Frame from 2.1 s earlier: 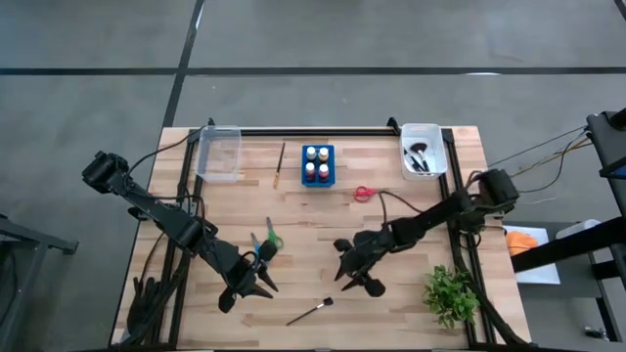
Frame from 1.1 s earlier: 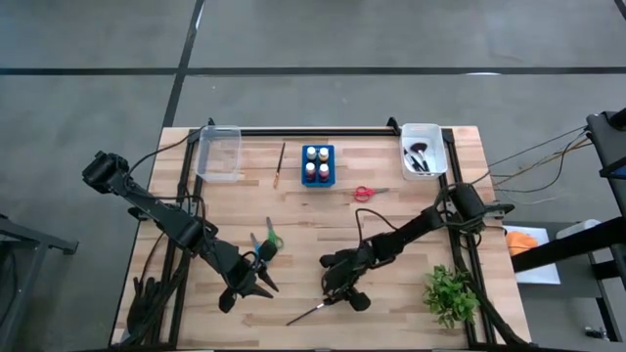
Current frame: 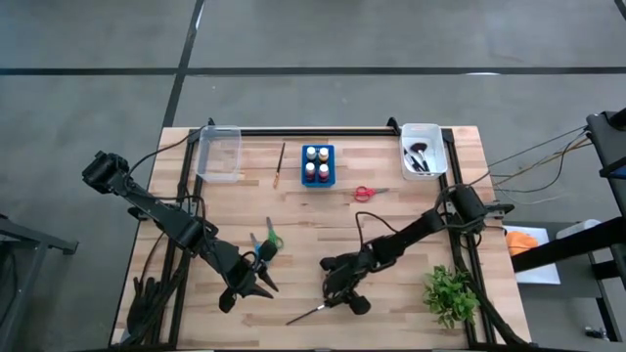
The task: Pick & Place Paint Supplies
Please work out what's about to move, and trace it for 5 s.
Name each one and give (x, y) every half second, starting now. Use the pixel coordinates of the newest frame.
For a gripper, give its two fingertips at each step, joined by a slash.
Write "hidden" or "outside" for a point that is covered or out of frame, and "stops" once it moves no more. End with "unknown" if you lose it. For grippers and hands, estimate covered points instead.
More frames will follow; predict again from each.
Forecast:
black brush with silver ferrule: (311, 312) (311, 312) (311, 312) (312, 315) (312, 317) (312, 316) (313, 310) (320, 294) (329, 268) (348, 231) (368, 194)
robot's right gripper: (330, 308)/(324, 299) (328, 311)/(323, 302) (331, 310)/(325, 301) (332, 309)/(328, 303) (331, 306)/(331, 306) (329, 304)/(329, 304) (327, 299)/(327, 299) (334, 284)/(334, 284) (341, 267)/(341, 266) (355, 235)/(355, 235) (379, 200)/(379, 200)

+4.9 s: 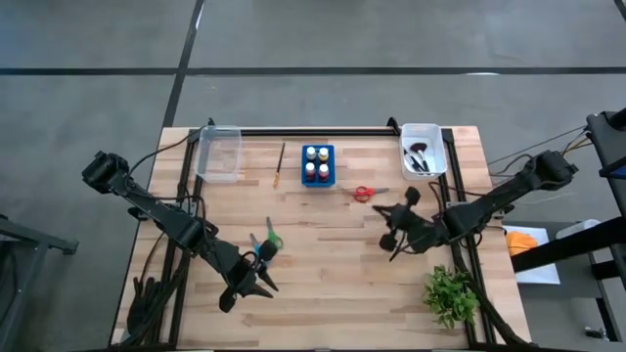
black brush with silver ferrule: (363, 201) (387, 162) (406, 151) (420, 147) (431, 148) stops
robot's right gripper: (374, 207)/(374, 207) (397, 175)/(397, 175) (414, 159)/(414, 159) (427, 157)/(427, 157) (436, 162)/(436, 162) stops

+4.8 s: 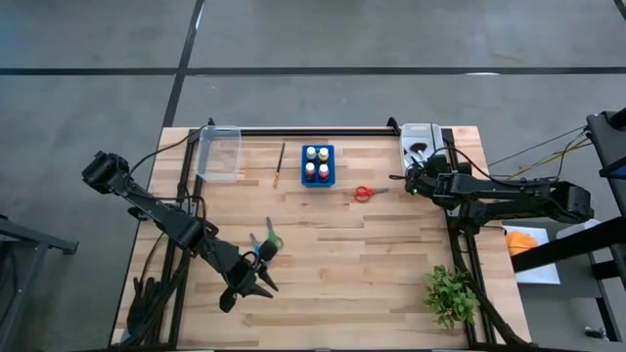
black brush with silver ferrule: (434, 147) (434, 148) (432, 150) (425, 158) stops
robot's left gripper: (278, 291)/(273, 297) (278, 291)/(273, 297) (278, 291)/(273, 297) (278, 291)/(273, 297) (278, 291)/(273, 297) (278, 291)/(273, 297) (278, 291)/(273, 297) (277, 290)/(272, 296) (277, 215)/(279, 221) (268, 183)/(272, 187) (269, 178)/(273, 181)
robot's right gripper: (436, 160)/(436, 160) (435, 161)/(435, 161) (434, 162)/(434, 162) (434, 161)/(444, 161) (428, 162)/(443, 161) (426, 163)/(436, 162) (403, 165)/(409, 162) (362, 204)/(363, 198) (363, 222)/(362, 215) stops

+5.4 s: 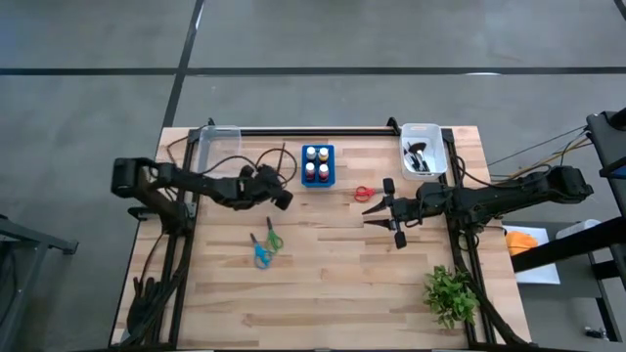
thin paintbrush with gold ferrule: (280, 165) (280, 165) (280, 165) (283, 165) (288, 162) (314, 181) (337, 208) (344, 220) (347, 224) stops
robot's left gripper: (275, 178)/(279, 181) (274, 180)/(278, 184) (273, 181)/(275, 183) (272, 182)/(272, 182) (271, 174)/(271, 174) (303, 204)/(303, 204) (317, 224)/(317, 224) (322, 231)/(322, 231) stops
robot's right gripper: (363, 221)/(362, 215) (363, 222)/(362, 216) (363, 222)/(362, 216) (363, 222)/(362, 216) (363, 222)/(362, 216) (363, 222)/(362, 215) (367, 226)/(364, 217) (369, 231)/(362, 210) (341, 233)/(335, 211) (343, 234)/(337, 212) (342, 235)/(337, 217)

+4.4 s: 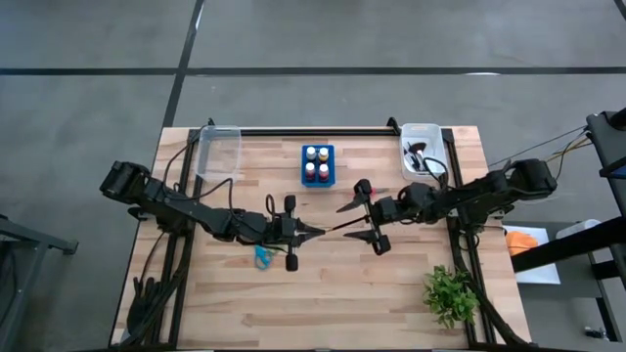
thin paintbrush with gold ferrule: (347, 224) (348, 224) (348, 225) (348, 224) (351, 216) (372, 187) (392, 158) (409, 151) (419, 150) stops
robot's left gripper: (324, 233)/(324, 233) (324, 233)/(324, 233) (324, 234)/(324, 234) (322, 231)/(323, 239) (309, 225)/(309, 245) stops
robot's right gripper: (342, 234)/(336, 212) (343, 238)/(336, 217) (339, 227)/(339, 226) (338, 226)/(338, 225) (341, 219)/(341, 219) (374, 177)/(374, 176) (400, 153)/(401, 152) (425, 143)/(425, 143) (422, 150)/(423, 150) stops

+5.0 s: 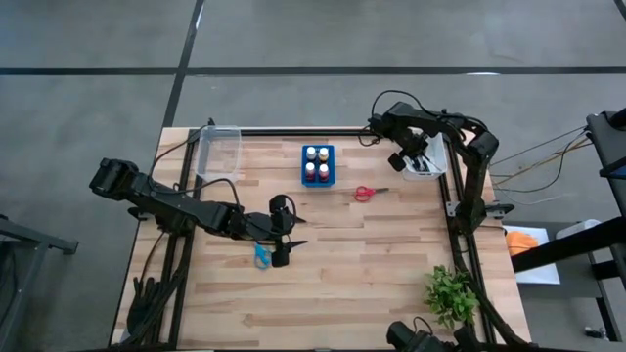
robot's right gripper: (422, 155)/(423, 155) (421, 156)/(424, 153) (418, 154)/(426, 146) (378, 167)/(384, 158) (375, 211)/(375, 199) (371, 212)/(371, 200) (369, 210)/(368, 198) stops

